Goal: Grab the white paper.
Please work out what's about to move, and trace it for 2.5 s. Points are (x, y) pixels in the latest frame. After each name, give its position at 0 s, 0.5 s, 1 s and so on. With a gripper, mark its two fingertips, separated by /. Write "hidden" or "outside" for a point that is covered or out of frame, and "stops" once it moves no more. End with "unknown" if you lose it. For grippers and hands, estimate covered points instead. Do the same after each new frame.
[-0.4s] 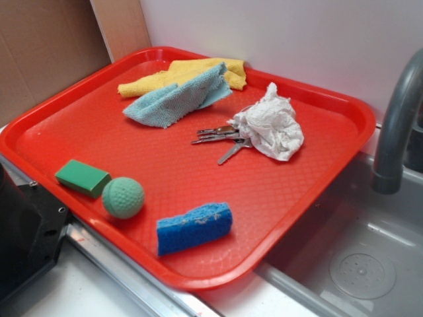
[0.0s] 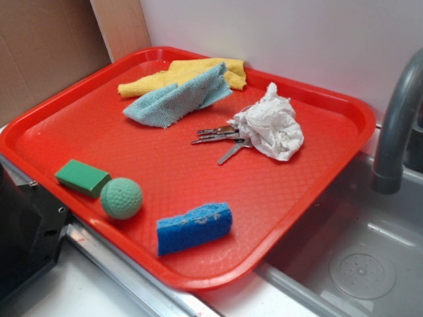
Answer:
crumpled white paper: (271, 125) (271, 125) (272, 125) (268, 127) (237, 114) (108, 18)
robot's right gripper: outside (158, 19)/(182, 47) (253, 74)/(271, 105) (277, 138)/(291, 163) (243, 115)/(252, 128) (75, 10)/(85, 15)

